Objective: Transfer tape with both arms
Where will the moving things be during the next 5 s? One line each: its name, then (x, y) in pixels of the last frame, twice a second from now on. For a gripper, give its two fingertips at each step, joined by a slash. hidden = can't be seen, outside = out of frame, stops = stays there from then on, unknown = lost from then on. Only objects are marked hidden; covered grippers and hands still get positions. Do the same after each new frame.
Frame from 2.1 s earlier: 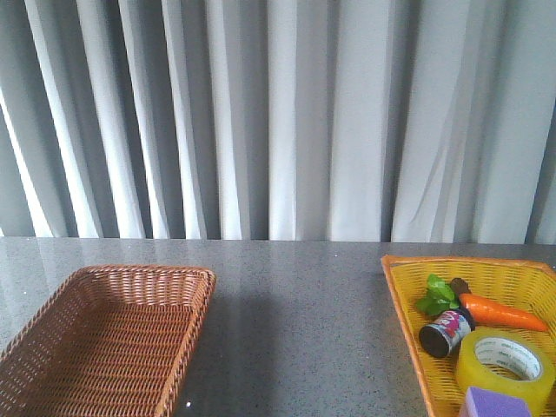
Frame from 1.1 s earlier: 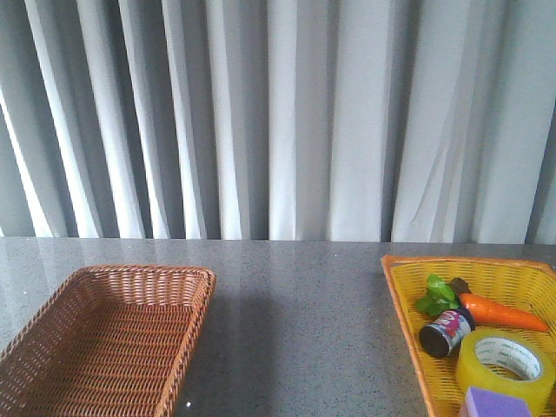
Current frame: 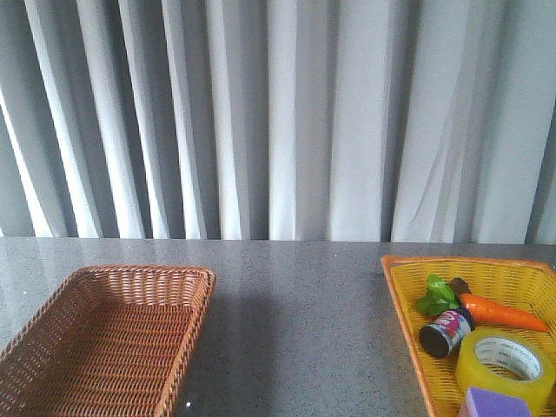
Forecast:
yellow tape roll: (505, 371) (505, 371) (505, 371) (505, 371) (505, 371) (505, 371) (505, 371) (505, 371) (503, 370) (497, 348) (480, 262)
robot's left gripper: outside outside outside outside outside/(1, 209) outside/(5, 243) stops
robot's right gripper: outside outside outside outside (548, 250)/outside (538, 338)/outside (532, 353)/outside (510, 359)/(554, 359) (516, 371)/(542, 369) (524, 369)/(539, 368) (512, 256)/(528, 256)

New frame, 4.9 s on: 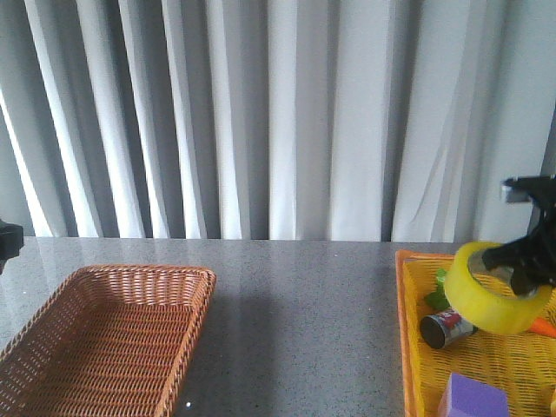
yellow tape roll: (497, 288) (391, 248) (301, 313) (300, 361) stops
robot's left gripper: outside/(5, 244) outside/(5, 245) outside/(4, 250) outside/(3, 255) outside/(3, 256) outside/(3, 256) outside/(4, 255) outside/(21, 217) (97, 113)/(150, 117) (242, 270)/(283, 277) (264, 324)/(303, 332)
robot's right gripper: (521, 291)/(537, 290) (387, 228)/(400, 223) (320, 317)/(331, 311) (318, 354)/(329, 348) (297, 288)/(332, 276) (396, 157)/(436, 147) outside outside stops

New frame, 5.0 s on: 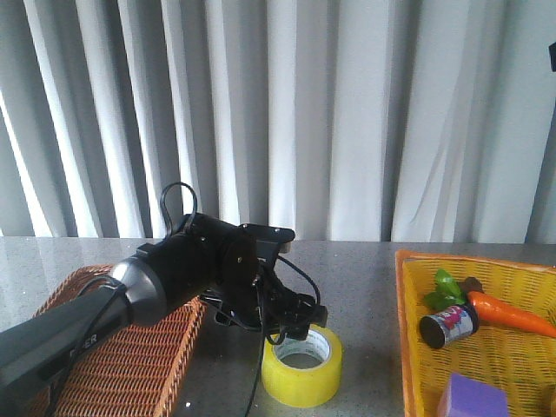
yellow tape roll: (301, 363) (300, 364) (298, 366) (265, 348) (187, 301) (108, 255) (114, 315) (116, 348) stops
robot's left gripper: (264, 325)/(303, 333) (259, 346)/(297, 354) (265, 350)/(281, 352) (266, 340)/(279, 342) (223, 205)/(237, 207) (63, 219)/(79, 218) (80, 305)/(95, 305) (84, 341)/(99, 341) (70, 347)/(114, 348) (72, 301)/(115, 300) (10, 153)/(46, 152)

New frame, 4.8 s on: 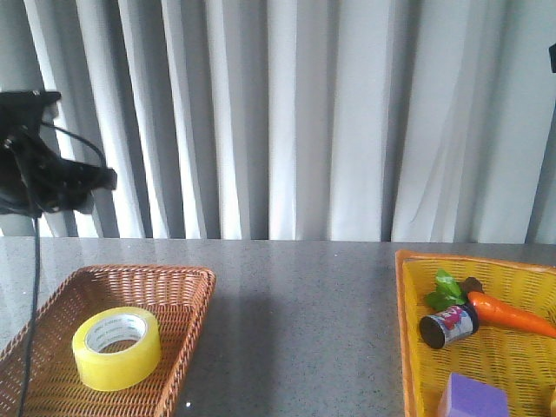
robot's left gripper: (45, 207)/(84, 205) outside outside outside outside outside outside outside stops

